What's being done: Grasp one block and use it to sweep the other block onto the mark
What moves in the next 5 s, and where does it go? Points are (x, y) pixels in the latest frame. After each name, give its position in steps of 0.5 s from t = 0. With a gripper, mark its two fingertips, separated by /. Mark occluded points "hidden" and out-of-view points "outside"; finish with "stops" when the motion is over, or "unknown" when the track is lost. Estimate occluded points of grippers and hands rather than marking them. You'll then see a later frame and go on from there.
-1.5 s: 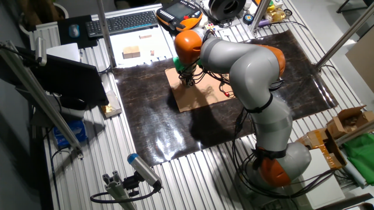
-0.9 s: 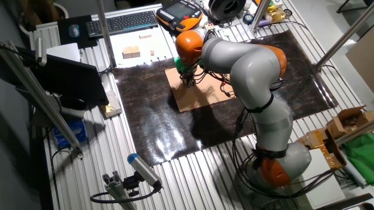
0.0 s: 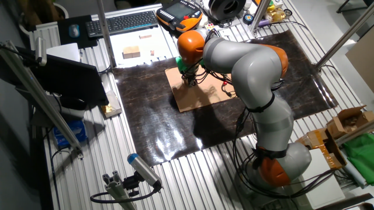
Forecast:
small wooden block: (187, 81) (188, 81) (189, 81) (189, 81) (190, 81) (190, 81) (191, 80) (192, 80) stops
gripper: (187, 80)/(189, 85) (188, 80)/(189, 85) (188, 80)/(190, 85) (189, 80)/(191, 85) (190, 80)/(192, 85) (190, 80)/(192, 84) (191, 80)/(193, 84) (192, 79)/(194, 84) stops

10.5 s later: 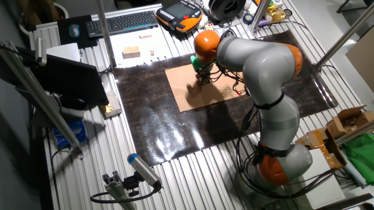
small wooden block: (200, 78) (202, 78) (203, 78) (203, 78) (204, 78) (205, 78) stops

